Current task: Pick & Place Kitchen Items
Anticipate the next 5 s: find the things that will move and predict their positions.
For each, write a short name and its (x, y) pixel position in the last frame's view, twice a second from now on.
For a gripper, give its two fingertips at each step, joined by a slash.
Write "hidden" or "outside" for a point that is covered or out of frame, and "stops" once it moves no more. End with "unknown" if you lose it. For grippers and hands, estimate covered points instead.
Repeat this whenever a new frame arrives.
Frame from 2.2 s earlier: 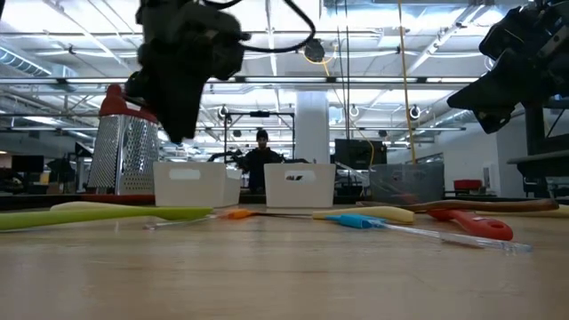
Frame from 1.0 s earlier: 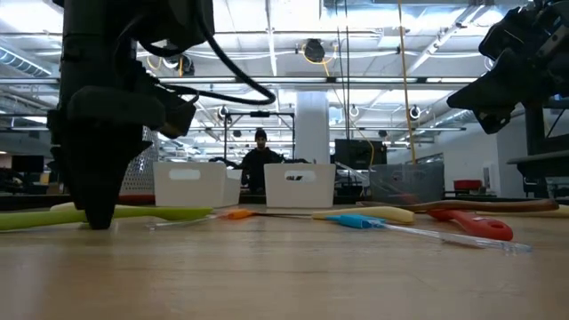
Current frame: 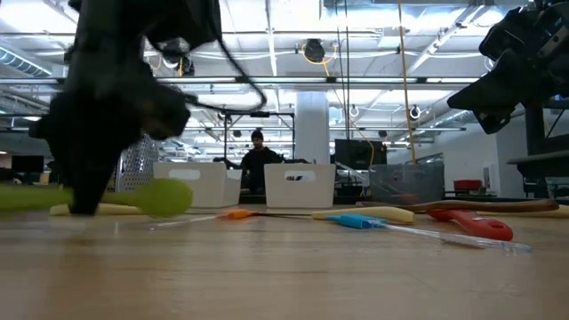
green plastic spoon: (96, 198) (189, 38) (292, 28) (316, 92) (319, 116) (309, 136) (303, 150) (316, 154) (328, 157) (330, 167) (330, 167)
robot's left gripper: (79, 209)/(80, 209) (228, 35)/(229, 32) (300, 27)/(300, 25) (325, 96)/(325, 94) (327, 111)/(327, 110) (315, 135)/(315, 134) (308, 149)/(309, 146) (322, 144)/(323, 141) (321, 148)/(326, 136) (322, 93)/(325, 78) (302, 51)/(308, 36)

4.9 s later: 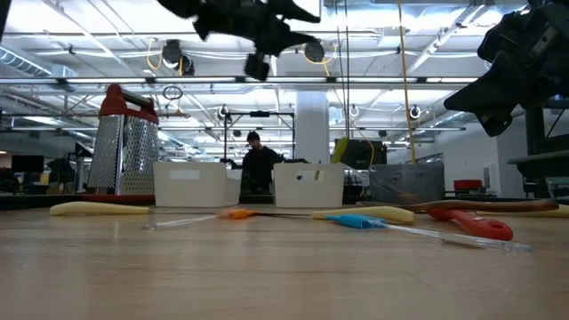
brown wooden spoon: (462, 205) (462, 205) (462, 205) (462, 205) (462, 205) (462, 205) (462, 205) (461, 205) (460, 204) (462, 205) (385, 172)
robot's left gripper: (314, 38)/(318, 22) (293, 61)/(296, 53) (235, 69)/(236, 68) (165, 56)/(165, 55) (139, 64)/(139, 62) stops
robot's right gripper: (446, 107)/(446, 107) (455, 92)/(455, 92) (433, 52)/(433, 52) (391, 92)/(391, 92) (408, 151)/(411, 153) (401, 147)/(415, 158) (409, 181)/(422, 187) (402, 182)/(414, 187) (408, 215)/(421, 217) (408, 223)/(417, 223) (350, 182)/(354, 185)

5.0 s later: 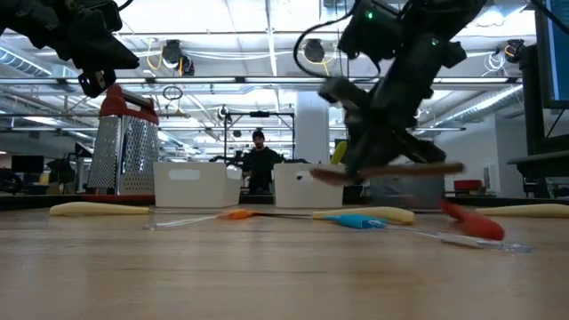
brown wooden spoon: (385, 172) (325, 66) (315, 68) (303, 97) (301, 113) (307, 131) (305, 158) (302, 174) stops
robot's left gripper: (139, 68)/(138, 65) (139, 69)/(138, 65) (142, 70)/(141, 66) (146, 74)/(145, 71) (145, 77)/(144, 74) (145, 78)/(144, 75) (145, 78)/(144, 75) (140, 83)/(140, 80) (135, 91)/(135, 88) (136, 89)/(135, 86) (124, 60)/(123, 57)
robot's right gripper: (350, 182)/(354, 185) (303, 69)/(305, 74) (309, 87)/(310, 90) (290, 104)/(291, 106) (293, 126)/(295, 128) (300, 142)/(303, 145) (300, 146)/(306, 152) (292, 107)/(296, 114) (337, 93)/(338, 94) (356, 91)/(357, 92) (412, 97)/(412, 97)

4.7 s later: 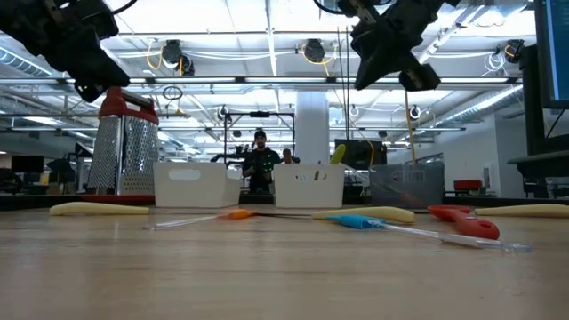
red-handled utensil: (464, 221) (464, 221) (464, 221) (464, 221) (464, 221) (464, 221) (464, 221) (465, 221) (466, 221) (468, 222) (456, 191)
robot's left gripper: (130, 85)/(129, 82) (118, 41)/(116, 38) (110, 27)/(108, 24) stops
robot's right gripper: (360, 89)/(361, 89) (425, 98)/(425, 98) (441, 114)/(447, 118) (457, 153)/(492, 167) (436, 164)/(468, 175) (428, 170)/(458, 181) (438, 172)/(470, 182) (438, 204)/(471, 214) (444, 231)/(477, 239) (447, 232)/(452, 233) (433, 213)/(437, 214)

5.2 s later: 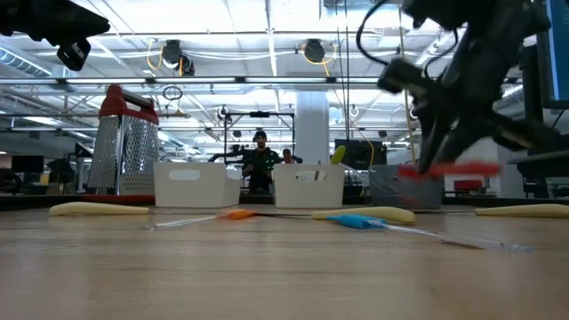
red-handled utensil: (448, 170) (387, 128) (327, 85) (303, 84) (305, 111) (306, 137) (295, 150) (264, 180) (255, 189) stops
robot's left gripper: (111, 30)/(108, 26) (111, 30)/(109, 26) (115, 33)/(114, 29) (117, 36)/(116, 33) (118, 37)/(117, 33) (119, 38)/(118, 35) (119, 38)/(118, 35) (119, 38)/(118, 35) (119, 38)/(118, 35) (119, 38)/(118, 34) (124, 25)/(123, 21)
robot's right gripper: (421, 176)/(425, 178) (330, 60)/(331, 62) (312, 75)/(312, 76) (292, 98)/(293, 99) (302, 128)/(303, 129) (305, 145)/(307, 147) (302, 150)/(305, 154) (298, 144)/(301, 148) (282, 119)/(283, 124) (272, 74)/(272, 79) (264, 57)/(263, 63)

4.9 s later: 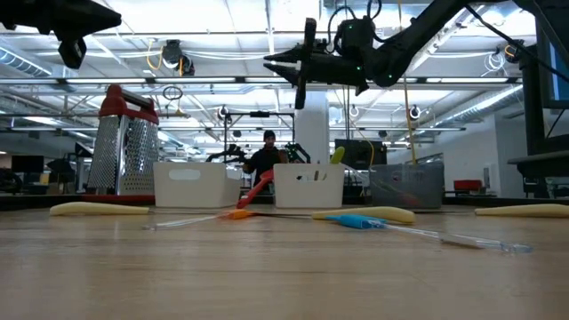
red-handled utensil: (255, 189) (255, 189) (255, 189) (255, 190) (256, 190) (256, 190) (257, 200) stops
robot's left gripper: (123, 24)/(122, 20) (125, 30)/(125, 26) (126, 33)/(126, 30) (126, 34)/(126, 31) (126, 35)/(126, 31) (126, 36)/(126, 33) (126, 37)/(126, 34) (126, 40)/(126, 36) (133, 58)/(133, 55) (138, 73)/(139, 70) (138, 72)/(139, 70)
robot's right gripper: (265, 58)/(264, 63) (259, 71)/(261, 83) (273, 122)/(285, 132) (274, 150)/(289, 159) (272, 166)/(288, 175) (271, 170)/(286, 179) (268, 168)/(281, 177) (256, 131)/(267, 141) (240, 116)/(250, 127) (233, 135)/(247, 142) (228, 166)/(247, 173)

